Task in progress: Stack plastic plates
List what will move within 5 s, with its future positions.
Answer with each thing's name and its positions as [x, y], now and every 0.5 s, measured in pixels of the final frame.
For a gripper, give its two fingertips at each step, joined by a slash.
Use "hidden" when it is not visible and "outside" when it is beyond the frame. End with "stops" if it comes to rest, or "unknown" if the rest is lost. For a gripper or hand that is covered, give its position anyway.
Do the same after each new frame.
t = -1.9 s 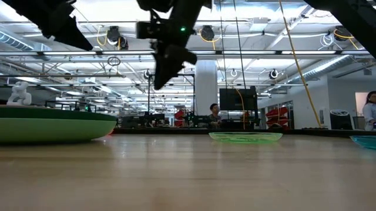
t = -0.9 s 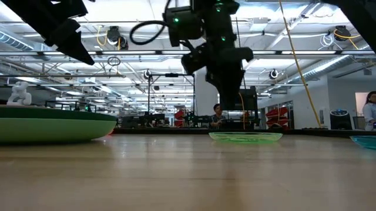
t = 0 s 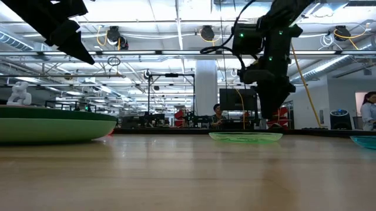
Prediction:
translucent green plate: [246, 137] [246, 137] [246, 137] [245, 137] [242, 137] [237, 137] [230, 135] [214, 129] [195, 114] [179, 83] [155, 62]
robot's left gripper: [92, 62]/[94, 63] [93, 61]/[95, 62] [93, 60]/[95, 62] [93, 60]/[95, 62] [93, 60]/[95, 62] [93, 60]/[95, 62] [93, 60]/[96, 61] [95, 59]/[97, 59] [98, 56]/[100, 57] [98, 56]/[100, 56] [103, 37]/[106, 38]
robot's right gripper: [265, 118]/[269, 119] [265, 129]/[270, 129] [262, 135]/[268, 135] [258, 137]/[264, 138] [257, 136]/[259, 136] [253, 134]/[253, 134] [249, 132]/[249, 132] [230, 119]/[230, 119] [211, 100]/[211, 100] [199, 80]/[199, 80] [183, 56]/[183, 56]

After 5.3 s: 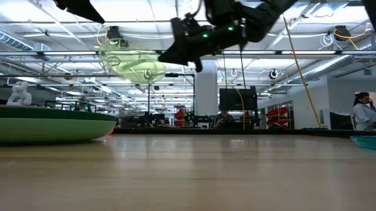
translucent green plate: [132, 62] [93, 70] [69, 86] [74, 108] hidden hidden hidden hidden hidden hidden hidden
robot's left gripper: [102, 21]/[104, 22] [91, 24]/[93, 25] [88, 26]/[90, 27] [88, 26]/[91, 27] [88, 26]/[91, 27] [90, 31]/[92, 31] [94, 58]/[94, 58] [96, 90]/[99, 91] [111, 106]/[115, 107] [109, 121]/[113, 122] [110, 120]/[115, 121]
robot's right gripper: [159, 59]/[159, 59] [124, 71]/[124, 71] [106, 87]/[106, 87] [106, 94]/[107, 95] [109, 94]/[114, 98] [141, 66]/[145, 68] [179, 49]/[181, 50] [213, 31]/[214, 32] [220, 29]/[220, 30] [224, 36]/[224, 37] [225, 38]/[225, 39]

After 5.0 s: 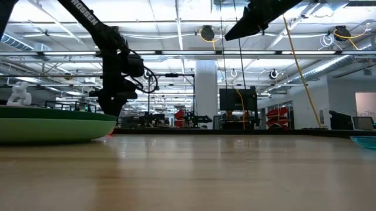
translucent pink plate: [90, 134] [90, 134] [90, 134] [90, 134] [90, 134] [90, 134] [90, 134] [91, 134] [95, 132] [99, 125] [108, 108]
robot's left gripper: [110, 120]/[115, 121] [103, 124]/[111, 126] [103, 129]/[111, 131] [101, 133]/[109, 136] [103, 133]/[110, 136] [106, 134]/[110, 135] [107, 134]/[110, 135] [107, 134]/[111, 135] [109, 134]/[110, 134] [113, 124]/[113, 124] [123, 106]/[123, 106]

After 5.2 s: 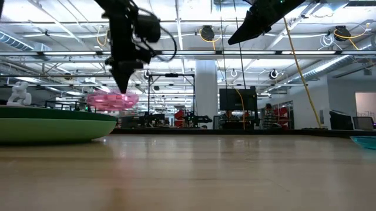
translucent pink plate: [112, 101] [98, 69] [34, 69] [43, 94] hidden hidden hidden hidden hidden hidden hidden
translucent blue plate: [375, 142] [375, 142] [375, 142] [375, 142] [375, 142] [375, 142] [374, 143] [372, 143] [371, 143] [343, 145] [343, 145]
robot's left gripper: [123, 94]/[123, 94] [97, 52]/[97, 52] [23, 52]/[23, 52] [32, 94]/[31, 94] [47, 95]/[44, 96] [86, 62]/[81, 62] [105, 19]/[101, 17] [103, 25]/[98, 23] [103, 25]/[98, 24] [107, 26]/[103, 25] [109, 29]/[106, 28]
robot's right gripper: [228, 43]/[228, 43] [227, 42]/[228, 43] [225, 39]/[226, 40] [225, 39]/[226, 40] [226, 39]/[226, 41] [220, 58]/[222, 59] [289, 105]/[291, 107] [362, 106]/[363, 106] outside [292, 132]/[295, 135] [300, 120]/[299, 123]

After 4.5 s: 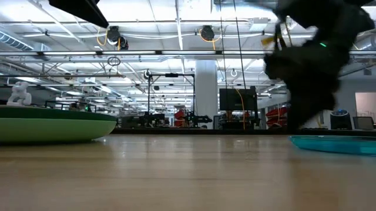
translucent blue plate: [343, 145] [343, 145] [344, 145] [343, 145] [342, 145] [341, 145] [335, 145] [326, 145] [252, 118] [177, 92] [103, 65]
robot's left gripper: [107, 26]/[103, 25] [109, 29]/[106, 28] [109, 29]/[106, 27] [109, 29]/[106, 28] [109, 30]/[106, 28] [109, 30]/[106, 28] [109, 30]/[106, 28] [112, 32]/[111, 32] [111, 44]/[111, 45] [111, 28]/[112, 30] [95, 7]/[96, 7]
robot's right gripper: [292, 132]/[295, 135] [300, 120]/[299, 123] [325, 128]/[312, 128] [319, 130]/[311, 130] [320, 140]/[311, 139] [315, 142]/[309, 142] [309, 141]/[308, 141] [303, 138]/[303, 138] [253, 113]/[253, 113] [190, 67]/[190, 67] [133, 72]/[133, 72]

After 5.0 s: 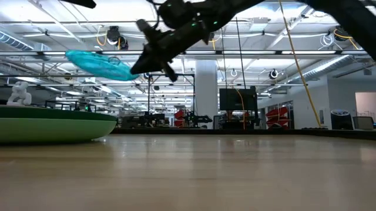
robot's left gripper: [95, 7]/[96, 7] [94, 5]/[95, 4] [93, 7]/[94, 6] [89, 16]/[90, 14] [83, 33]/[83, 31] [56, 51]/[55, 48] outside outside outside outside outside
robot's right gripper: [133, 72]/[133, 72] [109, 92]/[110, 92] [107, 95]/[111, 99] [104, 87]/[109, 93] [104, 40]/[106, 44] [159, 31]/[159, 32] [208, 34]/[207, 35] [214, 28]/[213, 29] [215, 33]/[215, 33] stops

